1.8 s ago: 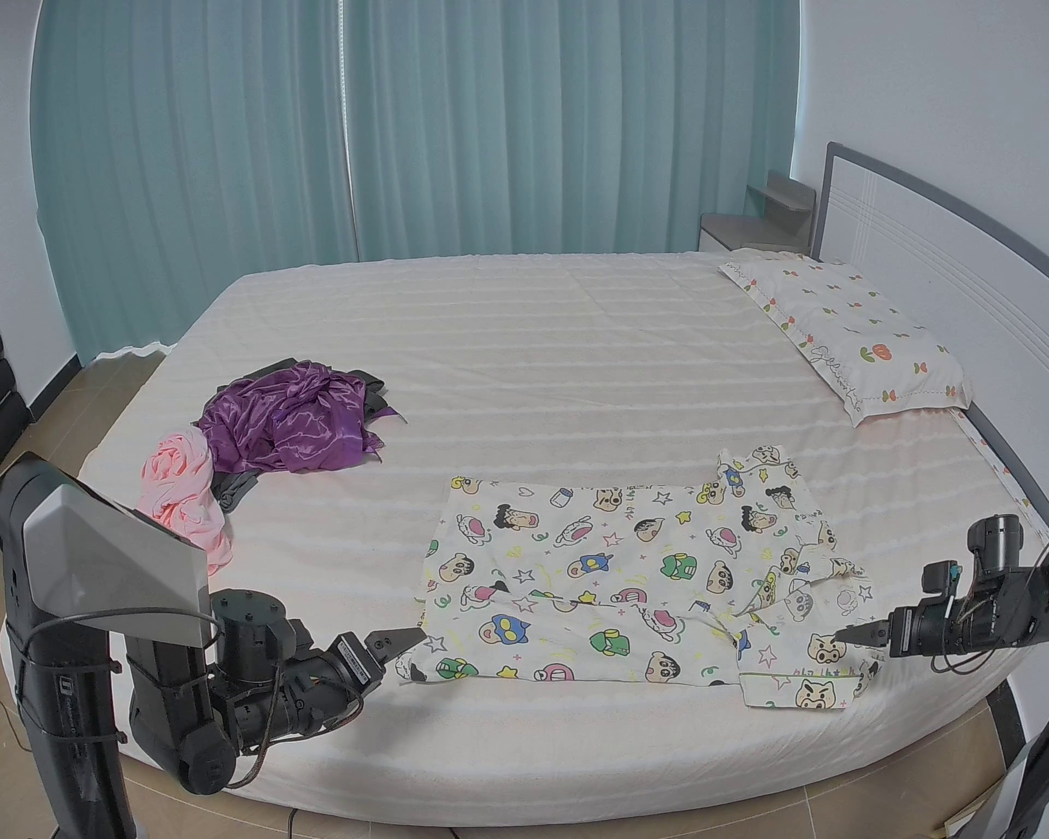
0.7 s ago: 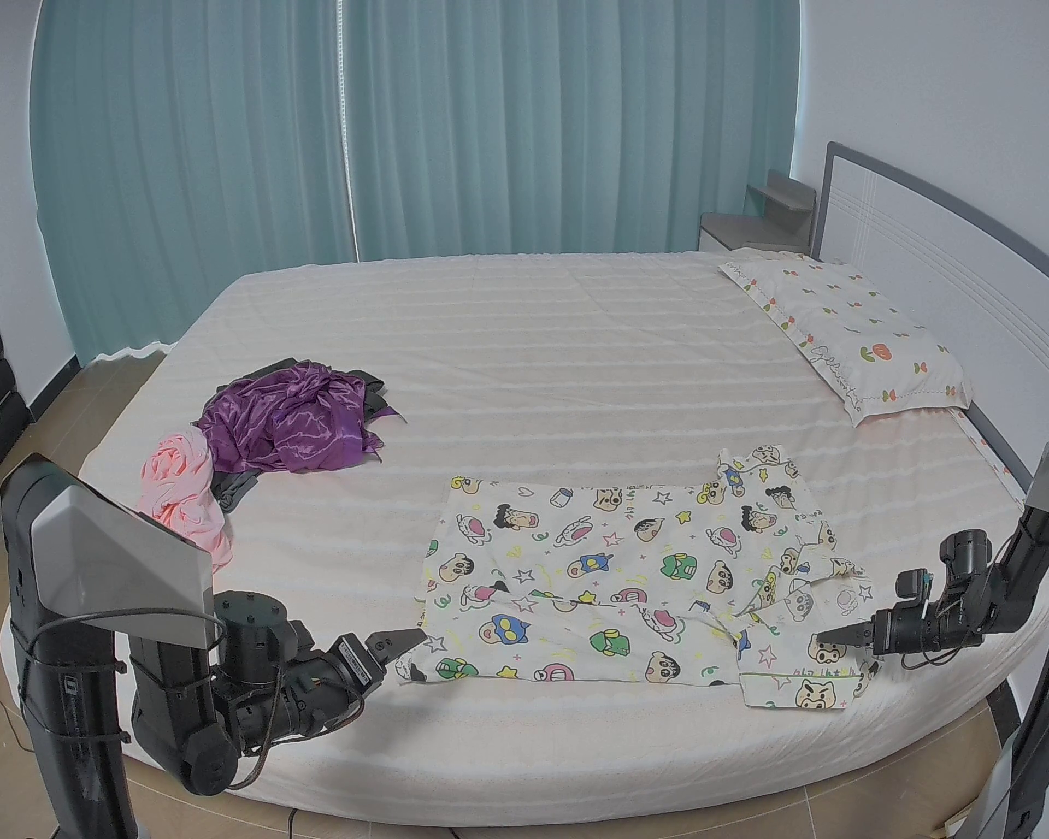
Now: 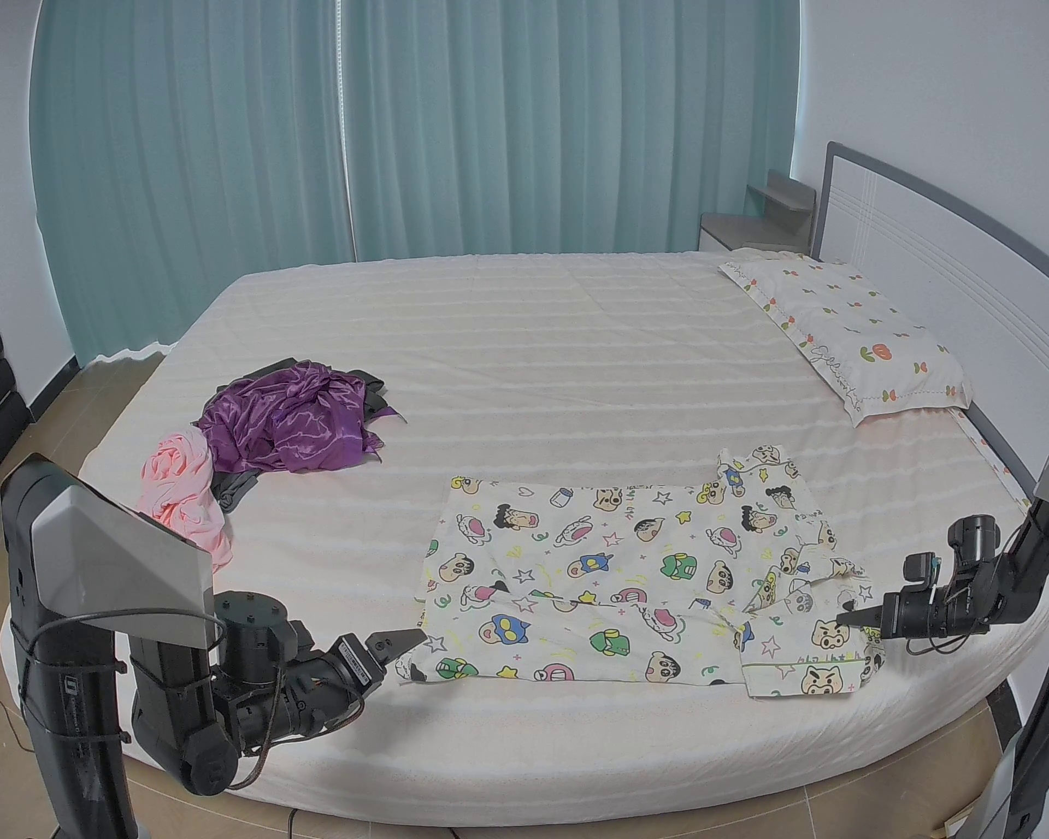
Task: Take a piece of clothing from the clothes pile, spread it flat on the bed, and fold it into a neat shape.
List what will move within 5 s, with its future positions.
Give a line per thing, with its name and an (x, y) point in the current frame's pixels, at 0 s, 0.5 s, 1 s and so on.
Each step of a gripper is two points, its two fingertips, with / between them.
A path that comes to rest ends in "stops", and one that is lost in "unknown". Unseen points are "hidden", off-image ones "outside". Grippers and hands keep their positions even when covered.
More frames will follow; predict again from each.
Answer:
robot's left gripper: (377, 681)/(421, 636) (377, 681)/(421, 636) (378, 681)/(421, 636) (387, 647)/(438, 615) (405, 650)/(467, 647) (407, 641)/(469, 641) (426, 652)/(430, 652) (417, 674)/(420, 674) (387, 657)/(448, 655) (421, 642)/(439, 639) (412, 648)/(415, 648)
robot's right gripper: (839, 615)/(840, 615) (840, 583)/(841, 583) (826, 583)/(835, 583) (828, 577)/(863, 586) (826, 640)/(863, 643) (821, 657)/(858, 658) (820, 661)/(857, 662) (816, 667)/(853, 667) (814, 671)/(852, 670) stops

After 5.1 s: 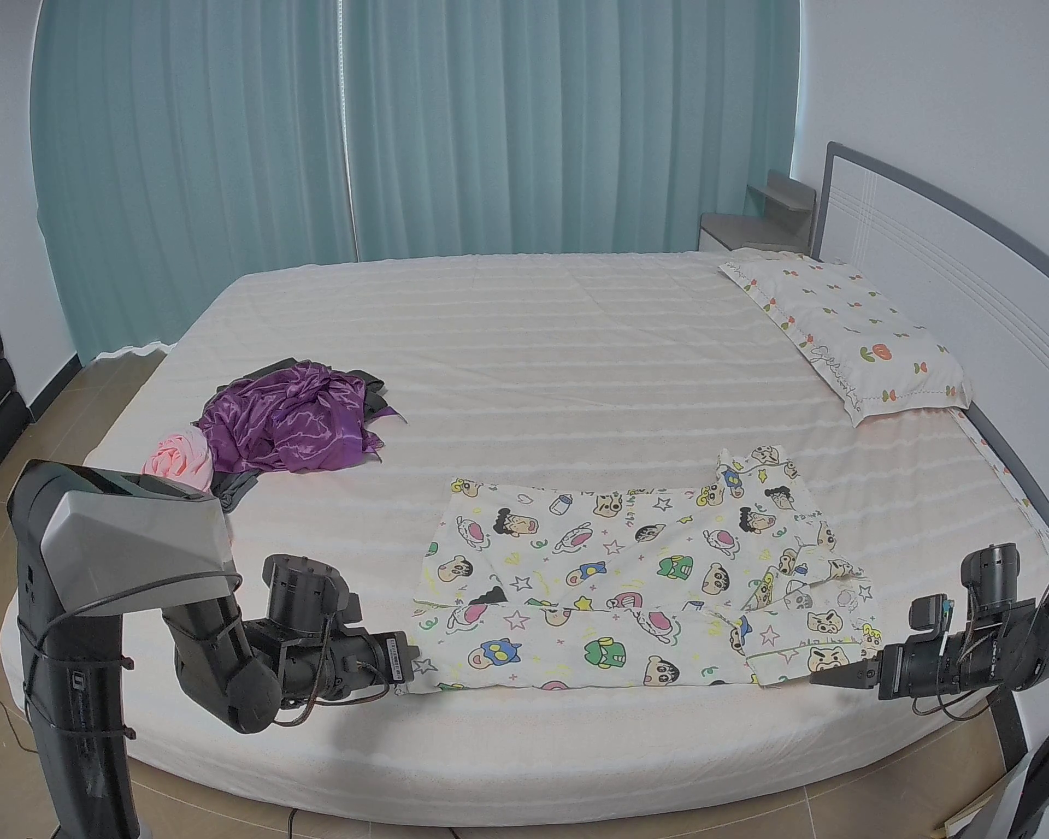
robot's left gripper: (413, 653)/(416, 652) (404, 658)/(407, 658) (390, 649)/(442, 643) (384, 602)/(444, 585) (399, 632)/(458, 622) (431, 624)/(444, 622) (428, 600)/(431, 599) (423, 585)/(425, 584) (403, 597)/(452, 588) (372, 597)/(434, 579) (368, 591)/(432, 572)
robot's right gripper: (813, 676)/(851, 675) (812, 680)/(850, 678) (817, 671)/(854, 670) (832, 611)/(875, 617) (808, 611)/(848, 619) (820, 621)/(824, 622) (829, 604)/(831, 605) (834, 585)/(836, 586) (817, 581)/(851, 591) (859, 525)/(896, 546) (863, 513)/(900, 535)

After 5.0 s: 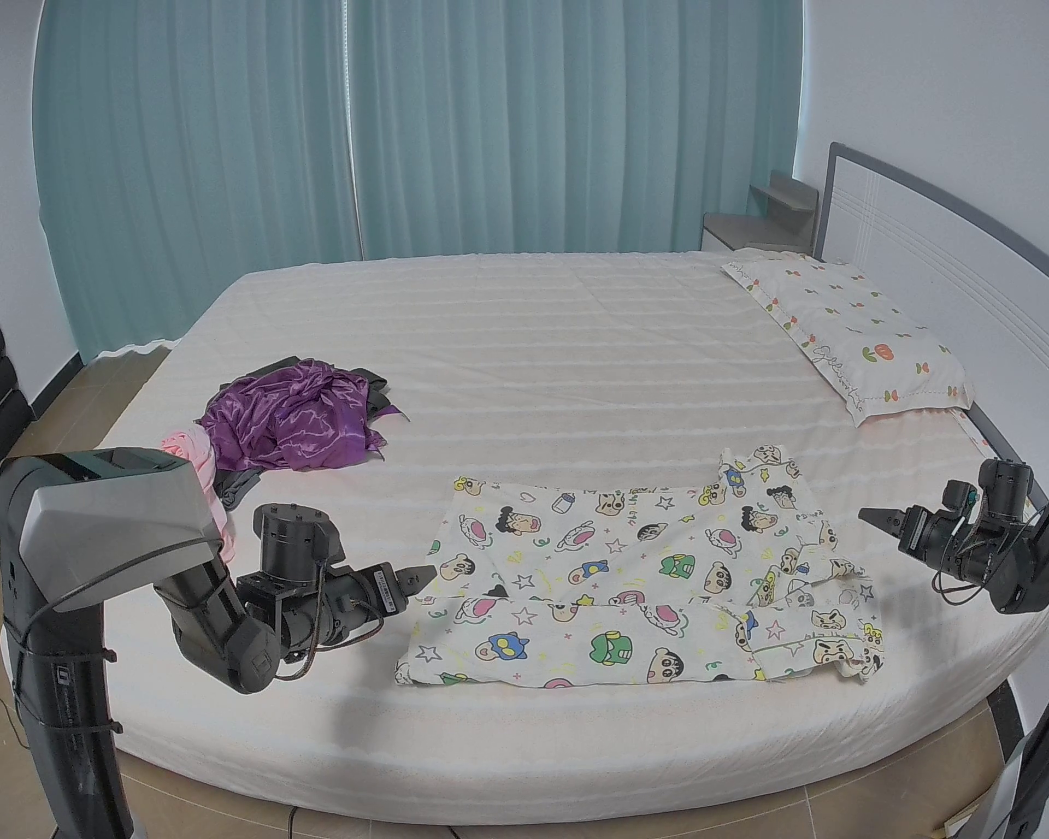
white cartoon-print shirt: (641, 582) (618, 587) (620, 611) (598, 621) (576, 631) (573, 642) (574, 654) stops
robot's left gripper: (368, 591)/(432, 572) (384, 598)/(448, 570) (397, 596)/(462, 568) (401, 607)/(468, 580) (389, 589)/(457, 567) (381, 583)/(449, 560) (380, 532)/(444, 514) (374, 549)/(435, 535) (398, 544)/(403, 543) (385, 536)/(388, 535) (386, 538)/(389, 537)
robot's right gripper: (863, 513)/(900, 535) (860, 515)/(897, 536) (852, 521)/(890, 541) (847, 527)/(885, 547) (841, 530)/(880, 549) (830, 535)/(871, 553) (821, 537)/(862, 555) (806, 544)/(849, 561) (798, 533)/(842, 550) (754, 515)/(801, 532) (725, 528)/(766, 541)

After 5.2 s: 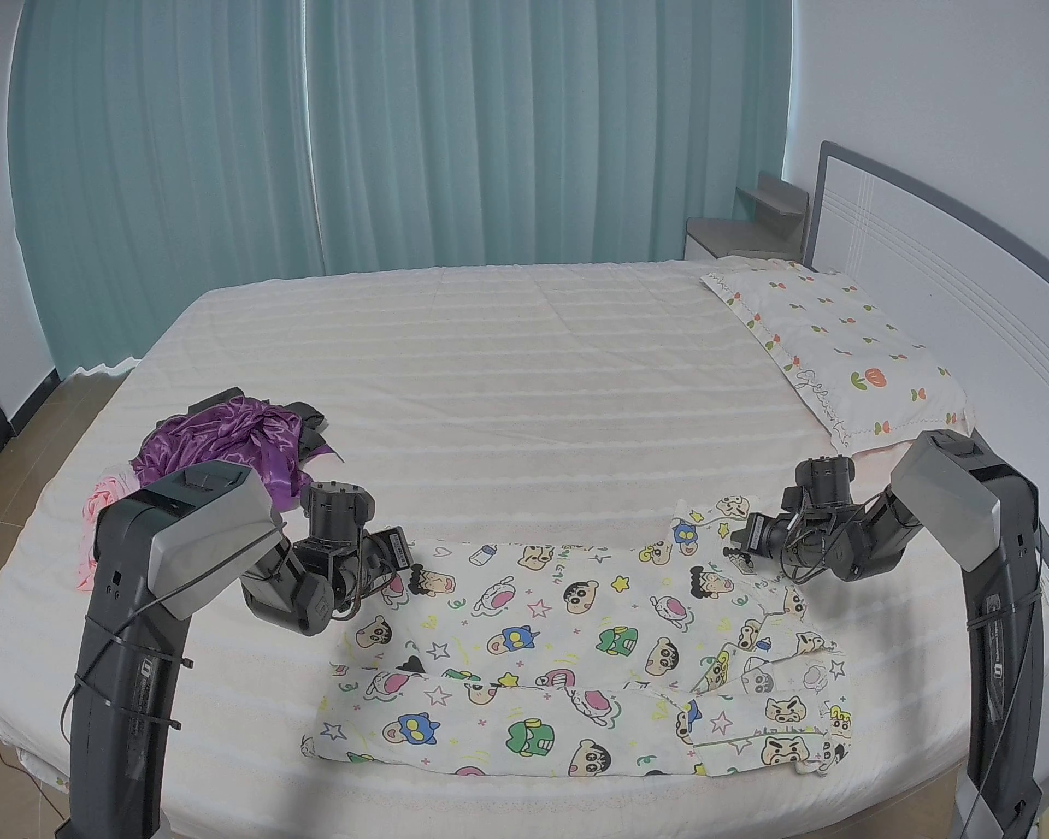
white cartoon-print shirt: (574, 651) (575, 651) (576, 648) (577, 652) (579, 663) (580, 672) (580, 676) stops
robot's left gripper: (386, 543)/(389, 542) (384, 539)/(387, 539) (379, 524)/(382, 524) (372, 525)/(375, 524) (358, 549)/(361, 548) (347, 593)/(350, 592) (359, 641)/(362, 641) (343, 657)/(394, 650) (332, 659)/(395, 646) (322, 654)/(386, 639) (305, 654)/(366, 636)
robot's right gripper: (737, 537)/(745, 539) (745, 522)/(748, 522) (761, 520)/(763, 521) (769, 523)/(770, 524) (794, 552)/(796, 552) (801, 629)/(803, 629) (804, 652)/(806, 651) (784, 646)/(820, 636) (777, 647)/(813, 634) (763, 653)/(800, 638) (754, 636)/(784, 629)

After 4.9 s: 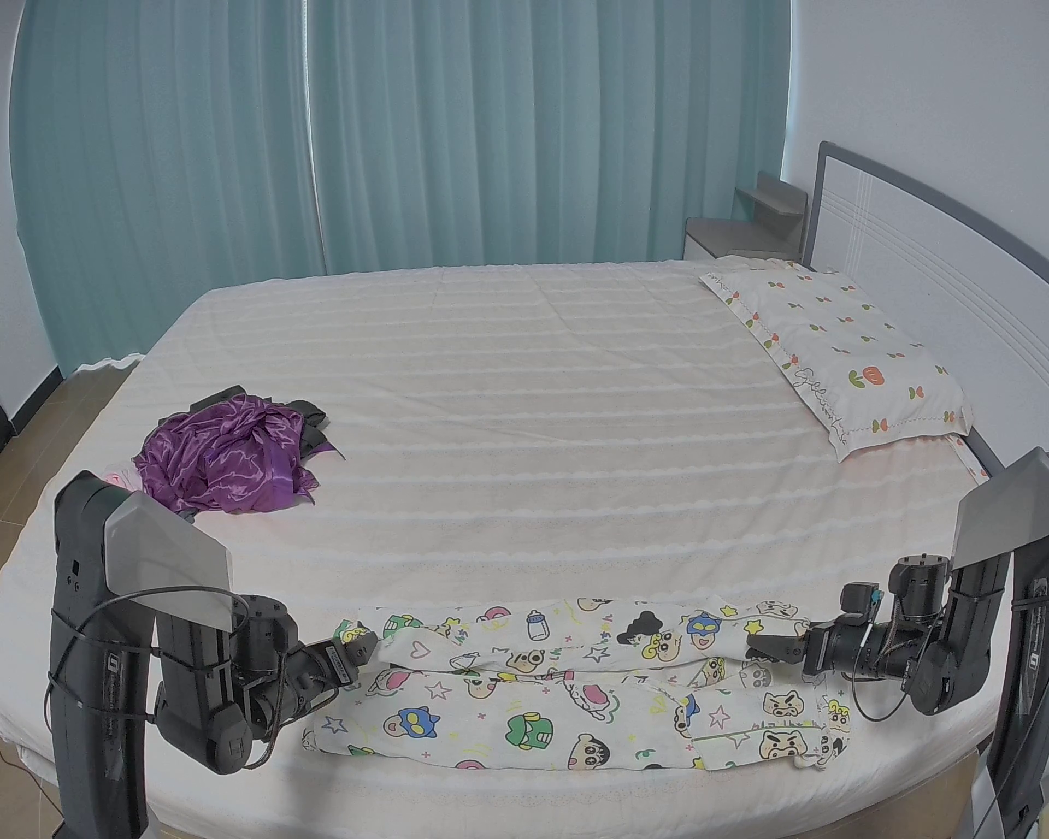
robot's left gripper: (308, 654)/(370, 637) (293, 657)/(353, 638) (274, 636)/(332, 613) (273, 635)/(331, 612) (316, 633)/(370, 613) (344, 617)/(396, 592) (329, 626)/(387, 620) (345, 632)/(403, 624) (368, 644)/(424, 640) (381, 635)/(384, 634) (385, 610)/(388, 609)
robot's right gripper: (750, 637)/(789, 626) (782, 632)/(784, 631) (796, 654)/(798, 654) (803, 664)/(806, 664) (793, 665)/(836, 656) (827, 623)/(873, 629) (828, 605)/(873, 615) (827, 616)/(871, 627) (823, 621)/(868, 631) (818, 628)/(864, 637) (816, 629)/(863, 638)

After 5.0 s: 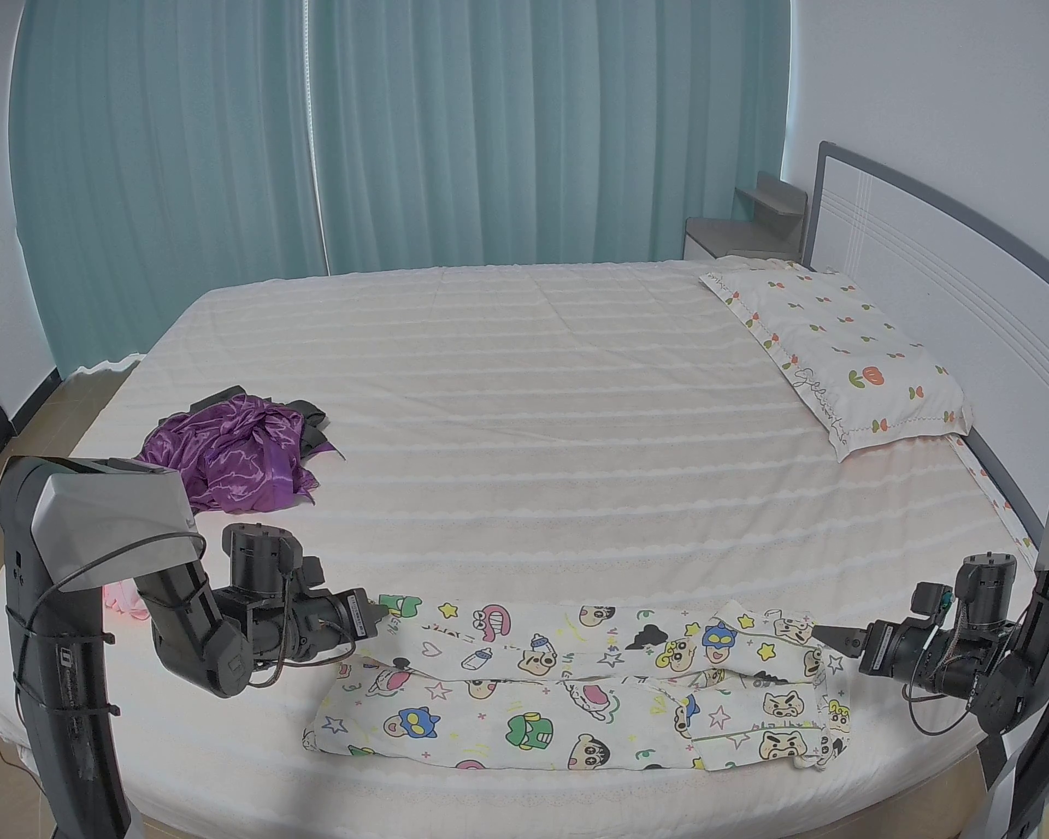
robot's left gripper: (385, 610)/(388, 609) (375, 612)/(412, 602) (373, 619)/(422, 610) (378, 601)/(381, 600) (390, 555)/(393, 554) (390, 555)/(393, 555) (370, 595)/(372, 595) (344, 666)/(367, 668) (308, 683)/(355, 679) (327, 663)/(382, 658) (342, 671)/(397, 674)

